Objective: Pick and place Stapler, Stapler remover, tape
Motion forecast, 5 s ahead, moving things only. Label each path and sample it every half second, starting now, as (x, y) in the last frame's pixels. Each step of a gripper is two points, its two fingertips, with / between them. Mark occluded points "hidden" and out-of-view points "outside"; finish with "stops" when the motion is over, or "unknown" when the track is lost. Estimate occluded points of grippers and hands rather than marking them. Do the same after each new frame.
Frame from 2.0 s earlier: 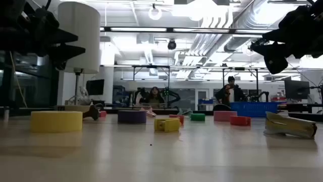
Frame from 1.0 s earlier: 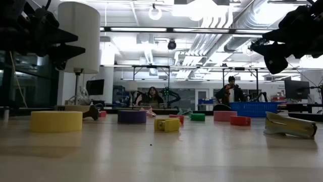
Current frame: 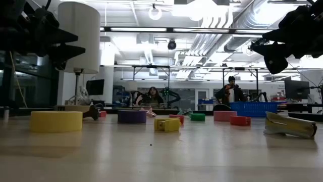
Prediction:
robot's right gripper: (262, 39)/(253, 49) (262, 39)/(253, 49) (262, 39)/(253, 49) (262, 39)/(253, 49) (262, 38)/(254, 49) (279, 18)/(268, 36) (273, 37)/(273, 54) (281, 38)/(283, 55) (298, 56)/(303, 72) outside outside

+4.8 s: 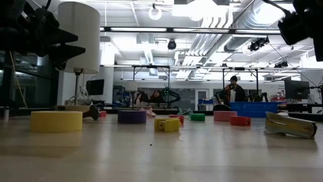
blue tape roll: hidden hidden hidden hidden hidden hidden hidden (322, 85) (296, 74) (264, 74) (244, 78)
robot's right gripper: outside outside outside outside outside outside outside outside (299, 80)/(301, 81) (262, 81)/(264, 82) (246, 82)/(248, 82)

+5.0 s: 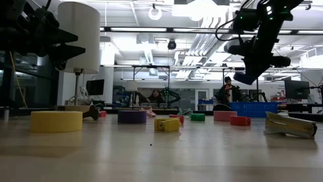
blue tape roll: (244, 78) (240, 77) (243, 86) (251, 92) (257, 93) (262, 94) (263, 95) (263, 96) hidden hidden hidden
robot's right gripper: (246, 82)/(248, 82) (246, 78)/(248, 78) (251, 85)/(252, 84) (256, 88)/(257, 87) (267, 88)/(268, 87) (268, 90)/(270, 88) (267, 92)/(271, 86) (266, 92)/(271, 86) (263, 94)/(268, 88) (241, 86)/(247, 82) (233, 85)/(239, 82)

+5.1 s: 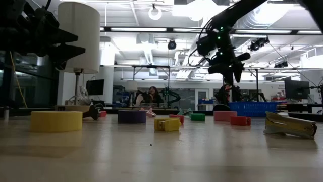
pink tape roll: (225, 116) (225, 116) (225, 116) (225, 116) (225, 116) (225, 116) (227, 116) (232, 111) (242, 94) (245, 93) (247, 92)
robot's right gripper: (234, 84)/(240, 82) (235, 82)/(240, 81) (235, 90)/(238, 90) (233, 103)/(237, 102) (227, 107)/(232, 107) (227, 114)/(232, 113) (232, 119)/(236, 118) (236, 110)/(236, 110) (246, 90)/(246, 89) (254, 84)/(255, 83) (254, 88)/(255, 87)

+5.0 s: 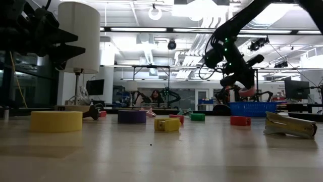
robot's right gripper: (254, 88)/(255, 87) (252, 96)/(253, 95) (251, 97)/(254, 95) (246, 89)/(249, 87) (232, 85)/(235, 83) (214, 86)/(221, 85) (208, 86)/(215, 85) (214, 85)/(222, 85) (229, 83)/(236, 85) (239, 82)/(246, 86) (264, 74)/(275, 80)

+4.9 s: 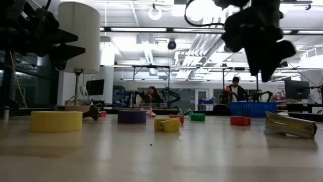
large yellow stapler: (290, 125) (290, 125) (290, 125) (290, 125) (283, 125) (279, 123) hidden hidden hidden hidden hidden
robot's right gripper: (256, 76)/(266, 81) (285, 86)/(297, 93) (288, 107)/(302, 113) (285, 128)/(298, 132) (284, 132)/(294, 135) (288, 129)/(291, 129) outside outside outside outside outside

